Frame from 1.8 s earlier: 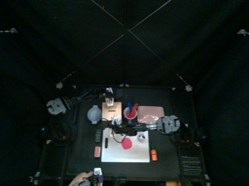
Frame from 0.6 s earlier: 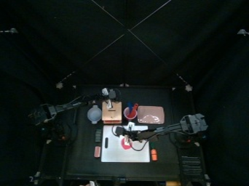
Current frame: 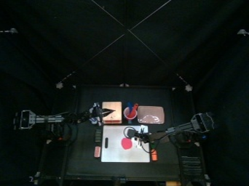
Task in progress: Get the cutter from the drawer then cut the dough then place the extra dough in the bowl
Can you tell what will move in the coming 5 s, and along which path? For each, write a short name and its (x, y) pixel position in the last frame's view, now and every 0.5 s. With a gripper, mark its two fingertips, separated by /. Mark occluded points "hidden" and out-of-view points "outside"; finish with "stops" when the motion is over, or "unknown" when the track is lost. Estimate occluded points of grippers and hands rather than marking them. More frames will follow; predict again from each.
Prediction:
round metal cutter: (141, 137) (141, 137) (141, 137) (140, 138) (134, 140) (130, 142) (128, 143) stops
robot's left gripper: (111, 111)/(112, 114) (108, 116)/(109, 120) (108, 117)/(108, 120) (108, 117)/(108, 120) (106, 116)/(107, 120) stops
robot's right gripper: (134, 141)/(135, 134) (138, 143)/(140, 134) (138, 140)/(140, 132) (139, 138)/(140, 136) (129, 142)/(129, 140) (125, 145)/(125, 143) (125, 144)/(125, 142) (124, 143)/(125, 141) (124, 143)/(125, 141) (123, 146)/(125, 137) (123, 144)/(125, 135)

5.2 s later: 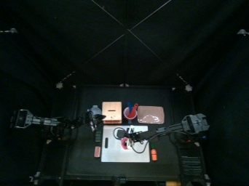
robot's left gripper: (105, 116)/(106, 119) (108, 121)/(108, 125) (115, 132)/(115, 138) (120, 141)/(118, 151) (122, 140)/(120, 149) (123, 139)/(121, 148) (124, 138)/(123, 147) (124, 138)/(123, 147) (124, 138)/(123, 147) (124, 140)/(123, 146) (123, 143)/(123, 146)
robot's right gripper: (124, 143)/(125, 134) (133, 146)/(132, 137) (136, 143)/(134, 134) (133, 144)/(133, 134) (130, 148)/(131, 138) (129, 148)/(131, 139) (128, 150)/(129, 141) (127, 150)/(129, 141) (127, 150)/(129, 141) (128, 147)/(128, 144) (128, 146)/(128, 144)

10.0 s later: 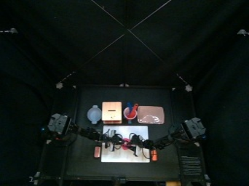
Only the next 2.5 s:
robot's right gripper: (130, 150)/(131, 144) (129, 150)/(130, 143) (129, 150)/(130, 143) (128, 150)/(128, 143) (126, 148)/(126, 141) (127, 147)/(127, 141)

